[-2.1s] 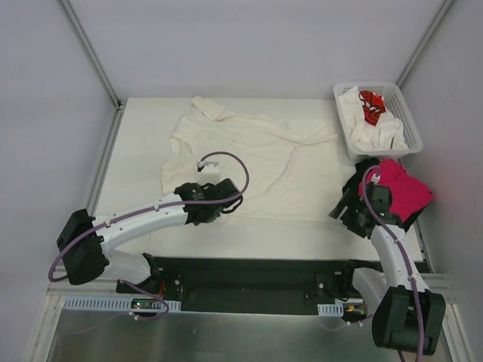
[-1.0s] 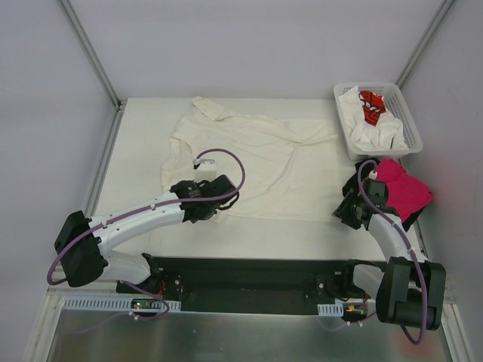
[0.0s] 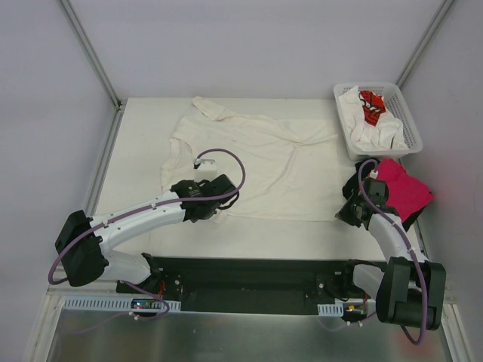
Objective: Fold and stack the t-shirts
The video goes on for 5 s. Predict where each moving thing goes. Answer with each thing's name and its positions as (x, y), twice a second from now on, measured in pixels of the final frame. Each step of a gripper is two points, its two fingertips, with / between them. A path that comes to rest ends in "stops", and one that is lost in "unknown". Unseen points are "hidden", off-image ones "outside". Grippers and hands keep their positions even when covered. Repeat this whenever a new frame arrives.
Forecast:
cream white t-shirt: (253, 165) (253, 163) (252, 158) (252, 153) (252, 152) stops
robot's left gripper: (199, 204)/(200, 205) (192, 187)/(193, 187) (184, 179)/(185, 179) (175, 165)/(176, 165) (180, 156)/(181, 156) (181, 147)/(182, 147) (184, 144)/(185, 144) (186, 139)/(187, 139) stops
robot's right gripper: (338, 215)/(338, 215) (339, 208)/(340, 208) (340, 202)/(341, 202) (341, 190)/(342, 190) (341, 181)/(341, 181) (341, 169)/(341, 169) (340, 160)/(341, 161) (339, 160)/(340, 160) (338, 157)/(338, 157) (335, 157)/(335, 158) (330, 153)/(340, 163)

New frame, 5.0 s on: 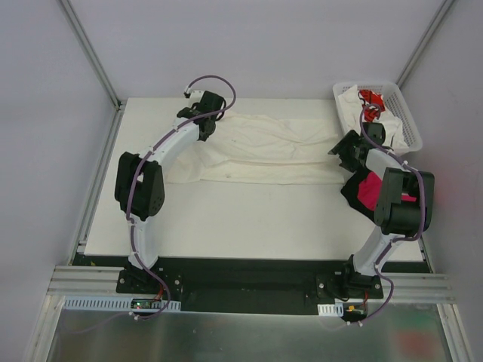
robot's left gripper: (188, 136)/(188, 136) (184, 136)/(195, 136) (183, 146)/(194, 145) (190, 166)/(199, 165) (188, 161)/(196, 159) (186, 158)/(194, 156) (181, 163)/(200, 159) (174, 153)/(200, 146) (179, 174)/(203, 169) (179, 176)/(202, 170) (176, 177)/(197, 170)
robot's right gripper: (330, 153)/(340, 163) (335, 147)/(345, 158) (305, 157)/(313, 162) (298, 157)/(305, 162) (296, 163)/(302, 168) (291, 168)/(300, 175) (287, 164)/(300, 176) (283, 166)/(300, 177) (284, 170)/(302, 181) (288, 174)/(306, 186) (292, 179)/(311, 191)

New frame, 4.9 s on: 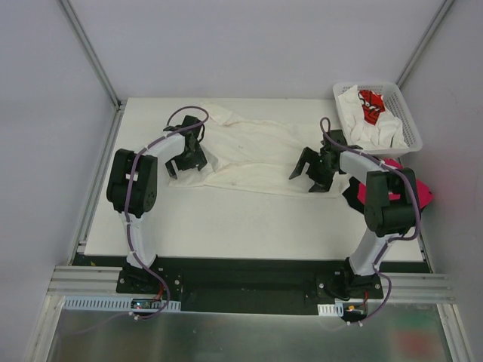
robot's left gripper: (176, 177)/(197, 170) (172, 173)/(193, 165) (171, 171)/(192, 163) (170, 167)/(191, 159) (171, 168)/(193, 161) (194, 177)/(216, 171) (189, 179)/(211, 173) (182, 187)/(204, 182) (170, 192)/(193, 186) (187, 163)/(209, 158) (199, 164)/(217, 161)
robot's right gripper: (291, 178)/(310, 190) (295, 183)/(314, 195) (294, 183)/(314, 194) (288, 171)/(308, 181) (293, 177)/(311, 188) (293, 177)/(312, 188) (295, 178)/(313, 190) (297, 182)/(316, 194) (300, 186)/(319, 197) (298, 187)/(318, 197) (296, 186)/(316, 197)

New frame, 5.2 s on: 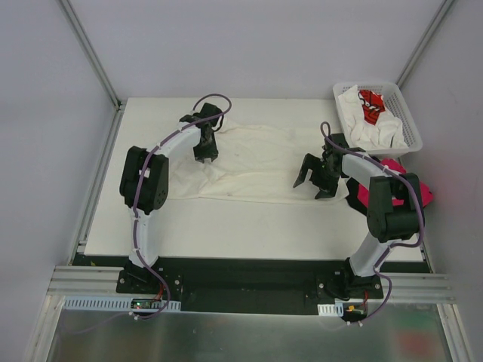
robot's left gripper: (205, 161)/(212, 160) (205, 160)/(207, 160) (206, 153)/(208, 153) (204, 159)/(209, 158) (209, 179)/(217, 180) (207, 183)/(214, 185) (212, 179)/(218, 181) (211, 176)/(215, 177) (211, 176)/(211, 176) (222, 159)/(222, 159) (221, 156)/(229, 159)

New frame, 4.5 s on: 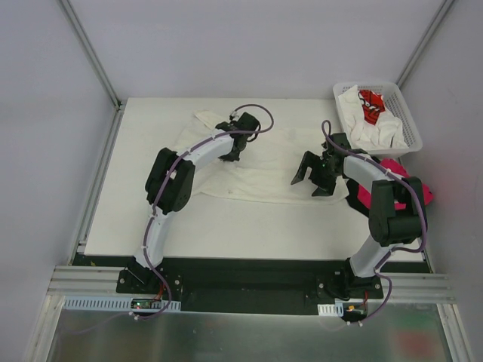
robot's left gripper: (222, 158)/(223, 158) (220, 156)/(229, 159) (225, 147)/(233, 150) (222, 153)/(231, 157) (190, 165)/(202, 165) (180, 186)/(189, 183) (169, 193)/(176, 187) (170, 194)/(176, 188) (165, 199)/(172, 193) stops

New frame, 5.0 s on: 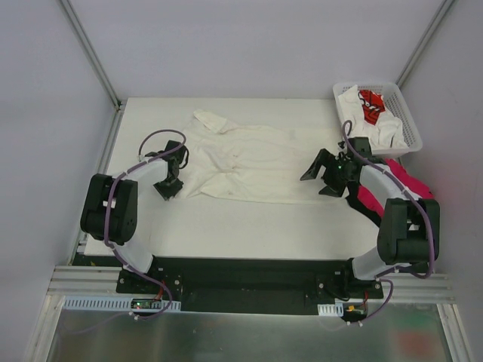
cream white t-shirt: (256, 161) (256, 161) (253, 161) (252, 162) (250, 163) (246, 166) stops
robot's left gripper: (167, 198)/(171, 195) (169, 195)/(170, 194) (159, 185)/(160, 184) (154, 185)/(155, 184) (152, 185)/(154, 184) (148, 196)/(149, 195) (145, 199)/(151, 193) (153, 174)/(160, 169) (209, 148)/(216, 147) (214, 159)/(222, 161) (221, 174)/(228, 177)
robot's right gripper: (302, 179)/(319, 191) (303, 177)/(320, 190) (294, 188)/(311, 200) (293, 186)/(310, 199) (295, 188)/(313, 200) (302, 193)/(320, 207) (304, 185)/(321, 199) (301, 174)/(317, 188) (297, 172)/(312, 187) stops

